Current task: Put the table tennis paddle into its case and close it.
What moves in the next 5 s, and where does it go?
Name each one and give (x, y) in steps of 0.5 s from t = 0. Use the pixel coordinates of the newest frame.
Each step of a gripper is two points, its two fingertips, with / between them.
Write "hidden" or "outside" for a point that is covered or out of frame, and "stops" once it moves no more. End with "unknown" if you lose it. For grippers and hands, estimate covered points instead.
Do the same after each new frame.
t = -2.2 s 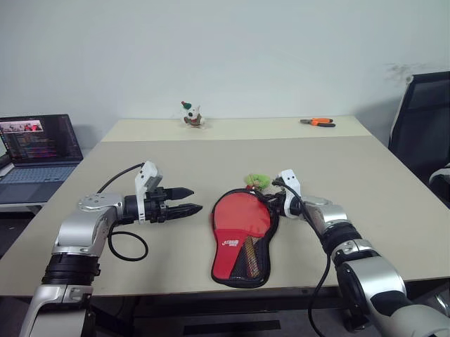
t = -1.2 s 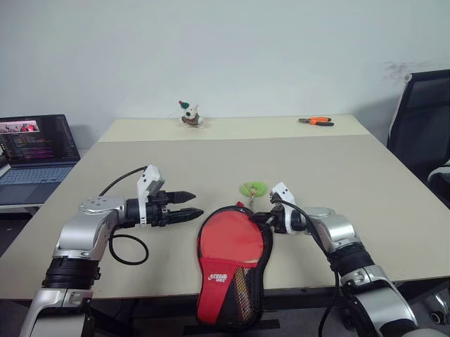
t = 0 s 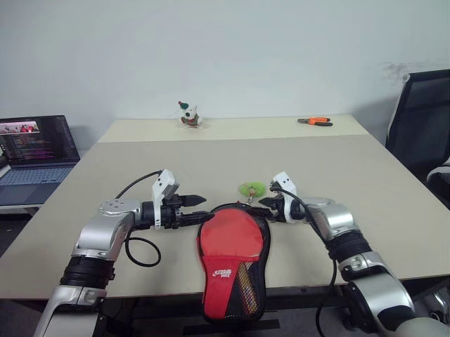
red and black paddle case: (234, 260) (237, 260) (237, 260) (237, 260) (240, 260) (242, 260) stops
green plush zipper charm: (252, 190) (256, 190) (256, 190) (258, 190) (271, 193) (285, 197) (298, 209) (308, 228) (300, 234) stops
left gripper: (207, 200)/(214, 215) (221, 206)/(231, 221) (225, 207)/(236, 223) (224, 208)/(234, 224) (232, 207)/(242, 222) (241, 206)/(250, 220) (247, 205)/(256, 219) (248, 206)/(257, 220) (244, 203)/(253, 218) (220, 194)/(229, 209) (188, 207)/(200, 220)
right gripper: (258, 201)/(246, 210) (278, 183)/(263, 189) (264, 184)/(250, 186) (258, 189)/(253, 191) (273, 193)/(269, 196) (288, 198)/(284, 201) (305, 211)/(301, 216) (316, 228)/(311, 233) (311, 222)/(296, 227) (286, 197)/(276, 203) (256, 201)/(247, 209)

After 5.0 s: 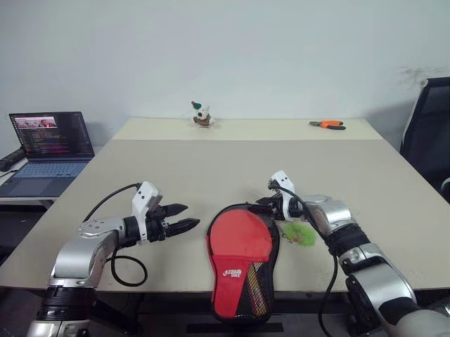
red and black paddle case: (243, 262) (241, 258) (239, 253) (238, 241) (238, 242) (243, 241) (242, 241) (242, 241) (243, 241) (244, 242) (249, 243)
green plush zipper charm: (300, 234) (297, 232) (293, 230) (290, 227) (290, 227) (297, 229) (297, 228) (302, 223) (303, 234) (300, 258) (298, 299)
left gripper: (188, 207)/(200, 220) (190, 205)/(202, 219) (191, 205)/(204, 219) (195, 204)/(207, 218) (203, 200)/(215, 215) (229, 196)/(239, 211) (237, 202)/(245, 218) (242, 209)/(249, 227) (246, 211)/(252, 229) (250, 213)/(255, 232) (256, 213)/(261, 232)
right gripper: (256, 201)/(247, 209) (252, 201)/(246, 205) (246, 199)/(243, 201) (250, 191)/(246, 192) (244, 165)/(234, 177) (277, 194)/(267, 208) (287, 214)/(277, 235) (298, 223)/(286, 243) (305, 238)/(299, 245) (302, 263)/(296, 271) (302, 300)/(295, 313)

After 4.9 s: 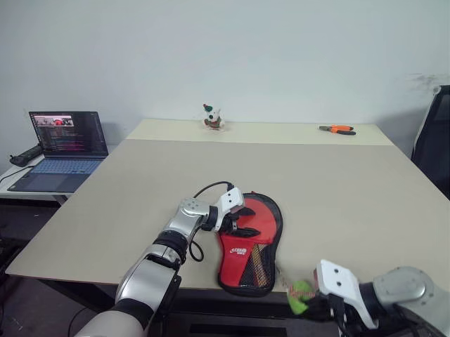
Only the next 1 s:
green plush zipper charm: (301, 297) (287, 308) (273, 318)
right gripper: (304, 301)/(297, 312) (294, 296)/(286, 319) (285, 291)/(276, 326)

